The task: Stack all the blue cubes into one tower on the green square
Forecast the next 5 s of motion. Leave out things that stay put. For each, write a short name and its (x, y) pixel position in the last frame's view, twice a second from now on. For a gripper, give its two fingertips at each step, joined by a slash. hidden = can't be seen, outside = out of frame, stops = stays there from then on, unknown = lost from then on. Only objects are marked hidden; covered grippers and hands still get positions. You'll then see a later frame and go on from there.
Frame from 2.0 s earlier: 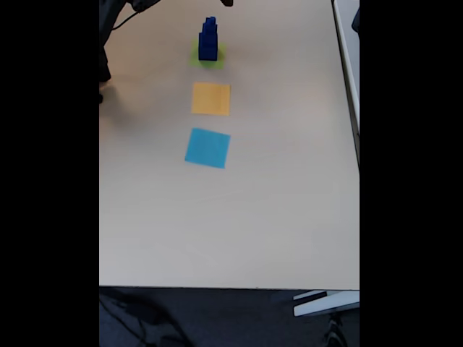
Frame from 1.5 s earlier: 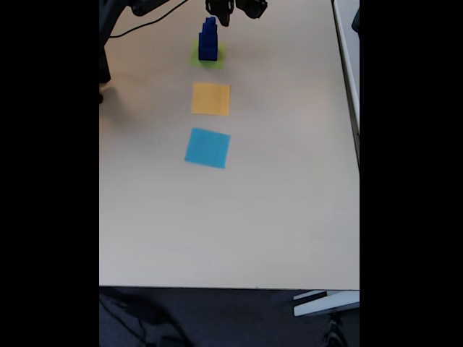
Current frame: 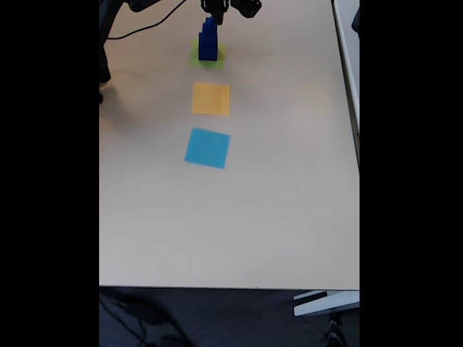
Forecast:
gripper: (222, 24)/(222, 24) (222, 24)/(222, 24) (221, 24)/(221, 24) (220, 25)/(220, 25) (220, 25)/(220, 25) (219, 24)/(219, 24) (219, 24)/(219, 24) (219, 25)/(219, 25) (223, 23)/(223, 23) (222, 10)/(222, 10) (209, 5)/(209, 5)

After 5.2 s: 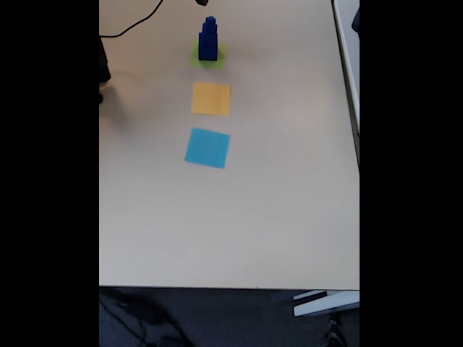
gripper: (208, 5)/(208, 5) (207, 5)/(207, 5) (214, 4)/(214, 4) (224, 5)/(224, 5) (246, 18)/(247, 19) (243, 29)/(243, 29) (221, 29)/(221, 29) (195, 32)/(195, 31) (180, 53)/(181, 53) (176, 68)/(176, 68) (161, 82)/(161, 82)

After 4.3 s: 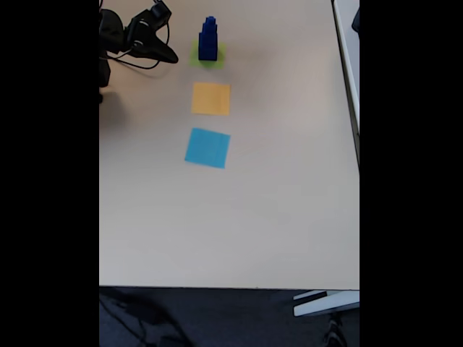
gripper: (178, 62)/(178, 61) (165, 78)/(165, 78) (160, 84)/(160, 84) stops

